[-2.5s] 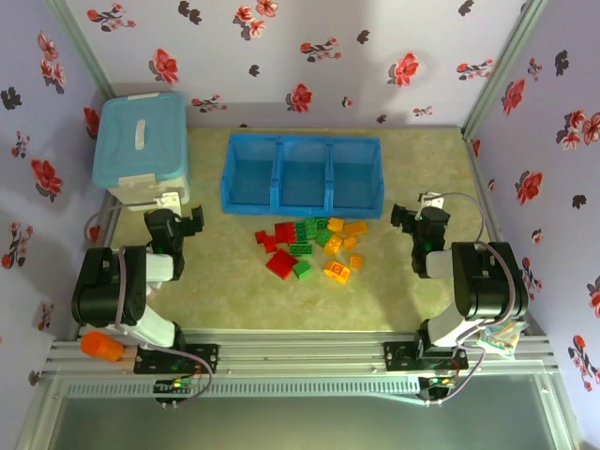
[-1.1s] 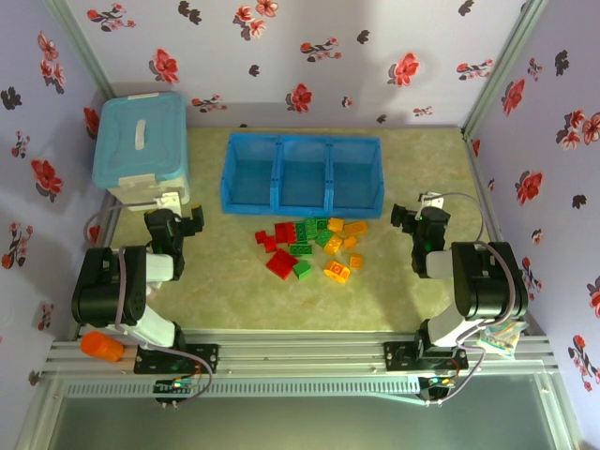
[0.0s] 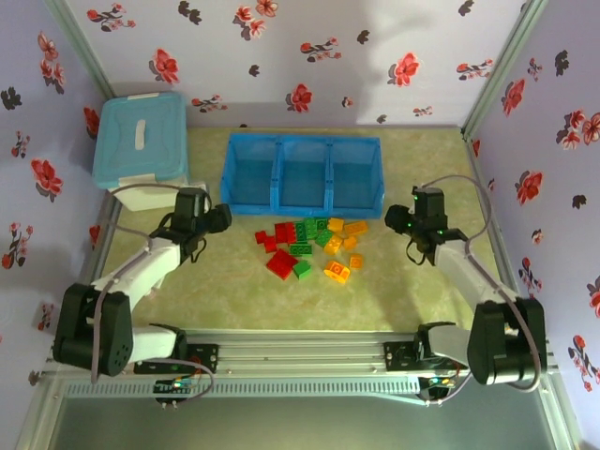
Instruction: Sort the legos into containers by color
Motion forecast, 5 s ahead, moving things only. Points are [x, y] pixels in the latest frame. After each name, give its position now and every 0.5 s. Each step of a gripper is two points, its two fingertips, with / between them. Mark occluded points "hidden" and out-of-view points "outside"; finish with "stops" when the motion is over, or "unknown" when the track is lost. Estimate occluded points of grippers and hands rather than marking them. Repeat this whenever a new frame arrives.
robot's left gripper: [203, 215]/[224, 211] [216, 201]/[230, 198] [222, 199]/[235, 196] [214, 191]/[226, 188] [225, 196]/[246, 193] [259, 244]/[279, 242] [264, 242]/[281, 240] [263, 240]/[275, 239] [264, 242]/[274, 241] [255, 201]/[265, 200] [236, 183]/[248, 182]
robot's right gripper: [392, 214]/[405, 219] [385, 207]/[392, 209] [384, 193]/[389, 195] [393, 193]/[400, 195] [388, 203]/[406, 210] [376, 222]/[395, 228] [377, 226]/[395, 233] [377, 227]/[395, 233] [377, 226]/[396, 233] stops

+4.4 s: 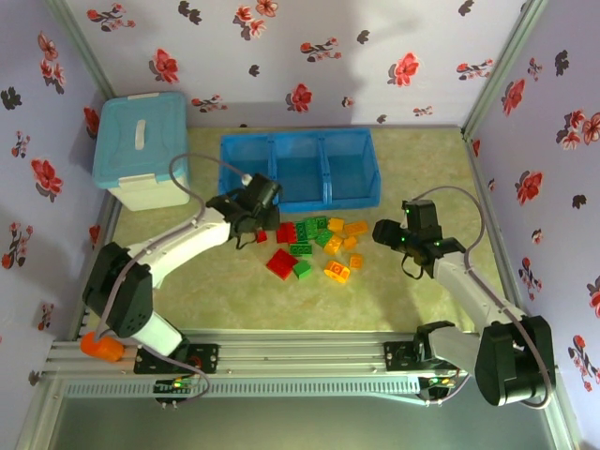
small red brick: [261, 236] [261, 236] [261, 236] hidden hidden hidden hidden hidden [255, 192] stops
robot's left gripper: [262, 217]/[272, 216] [236, 183]/[246, 181] [234, 190]/[258, 187] [242, 231]/[266, 229] [250, 237]/[270, 235] [258, 236]/[267, 235] [251, 205]/[261, 204] [239, 183]/[263, 181] [252, 236]/[277, 239] [261, 264]/[285, 270] [267, 264]/[291, 272]
robot's right gripper: [379, 230]/[397, 236] [380, 230]/[398, 236] [380, 232]/[398, 238] [378, 235]/[397, 241] [377, 240]/[396, 246] [377, 240]/[396, 245] [378, 240]/[396, 245] [378, 238]/[396, 244] [376, 239]/[395, 244] stops

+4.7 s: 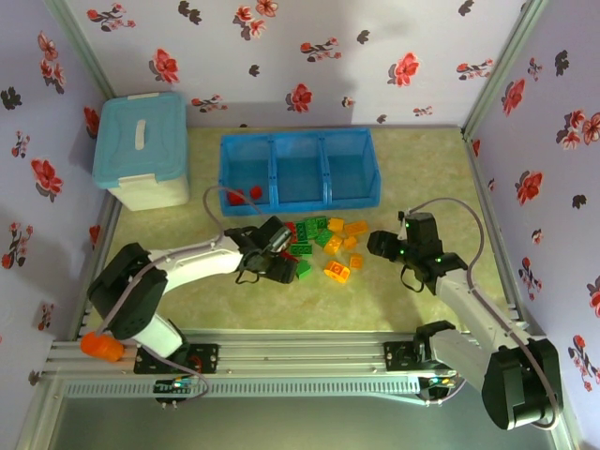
small red brick: [255, 192] [255, 192] [255, 192] [255, 192] [255, 192] [255, 189] [256, 185] stops
robot's left gripper: [264, 265]/[289, 273] [267, 265]/[290, 275] [269, 265]/[288, 273] [265, 257]/[284, 265] [243, 235]/[263, 238] [231, 192]/[250, 190] [226, 182]/[255, 178] [219, 216]/[246, 213] [214, 239]/[240, 235] [217, 248]/[241, 244] [227, 266]/[250, 265]
robot's right gripper: [373, 240]/[393, 245] [373, 244]/[393, 249] [373, 244]/[393, 249] [372, 245]/[392, 250] [355, 250]/[375, 251] [334, 261]/[354, 258] [322, 263]/[343, 257] [297, 267]/[317, 258] [298, 270]/[315, 261] [301, 262]/[311, 256] [302, 198]/[313, 194]

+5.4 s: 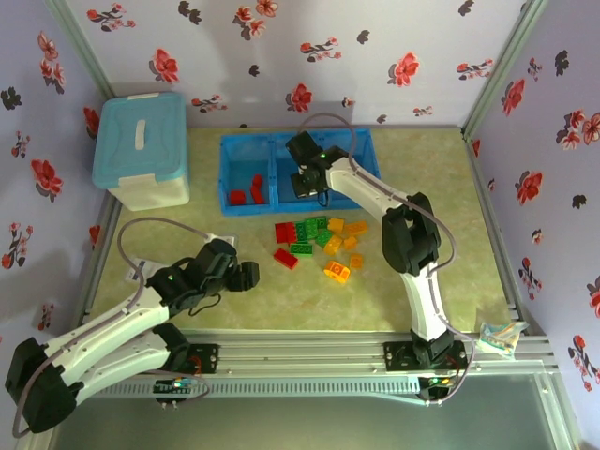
large orange brick: [337, 271] [337, 271] [337, 271] [337, 271] [336, 275] [339, 252] [344, 222] [348, 193] [351, 187] [354, 187] [356, 188]
robot's left gripper: [231, 270]/[255, 269] [233, 271]/[257, 271] [240, 267]/[263, 268] [245, 262]/[268, 262] [246, 261]/[268, 261] [244, 261]/[266, 261] [241, 263]/[263, 263] [241, 263]/[263, 263] [245, 265]/[269, 266] [262, 259]/[289, 264] [275, 252]/[302, 262]
robot's right gripper: [302, 190]/[313, 187] [298, 191]/[317, 185] [320, 228]/[338, 221] [329, 267]/[348, 258] [324, 276]/[339, 269] [327, 255]/[335, 252] [348, 178]/[357, 178] [344, 171]/[355, 171] [346, 175]/[369, 175] [361, 214]/[388, 216] [364, 231]/[390, 234]

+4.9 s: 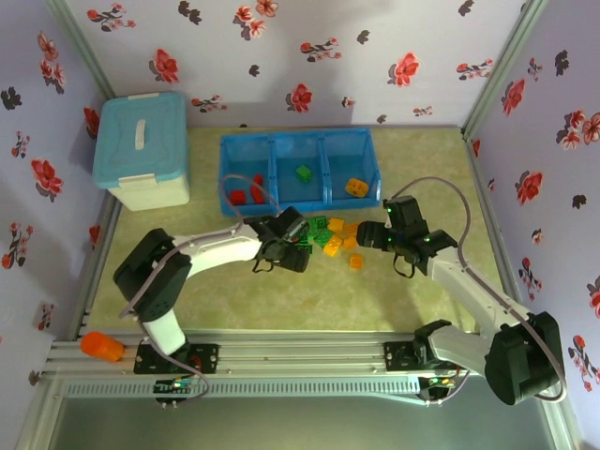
small orange brick: [356, 262] [356, 262] [356, 262] [356, 262] hidden hidden hidden hidden hidden hidden [340, 195]
robot's left gripper: [273, 253]/[300, 262] [277, 259]/[301, 270] [278, 255]/[296, 263] [233, 195]/[253, 194] [229, 178]/[257, 174] [227, 199]/[255, 198] [223, 229]/[251, 227] [224, 236]/[250, 234] [234, 258]/[259, 258] [239, 266]/[262, 266] [240, 265]/[264, 265]
robot's right gripper: [364, 232]/[390, 235] [366, 237]/[392, 240] [367, 237]/[393, 241] [364, 246]/[389, 249] [357, 254]/[382, 255] [349, 264]/[372, 263] [348, 264]/[366, 263] [351, 260]/[359, 259] [355, 187]/[364, 187] [346, 175]/[355, 175] [340, 176]/[363, 174]

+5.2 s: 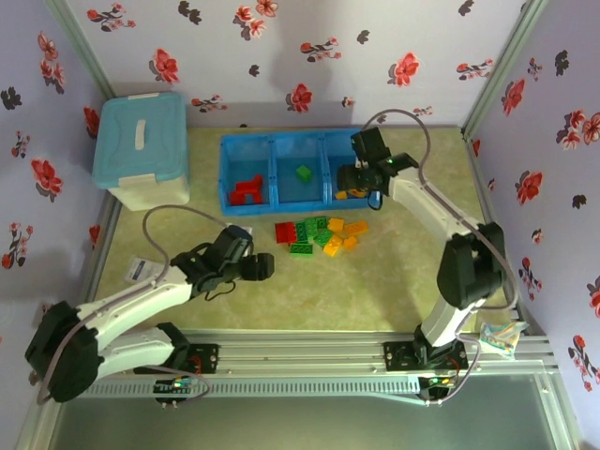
long green brick: [301, 249] hidden hidden hidden hidden hidden hidden [294, 174] stops
robot's left gripper: [246, 262]/[270, 263] [280, 252]/[306, 255] [290, 250]/[316, 255] [294, 249]/[313, 253] [298, 241]/[316, 246] [287, 176]/[310, 179] [280, 183]/[309, 189] [274, 227]/[293, 229] [284, 229]/[299, 231] [288, 232]/[295, 233] [281, 231]/[286, 231]
robot's right gripper: [345, 180]/[368, 180] [354, 205]/[377, 206] [358, 211]/[381, 212] [362, 212]/[384, 213] [364, 215]/[387, 217] [363, 216]/[385, 218] [363, 221]/[385, 222] [359, 230]/[380, 232] [359, 234]/[379, 235] stops

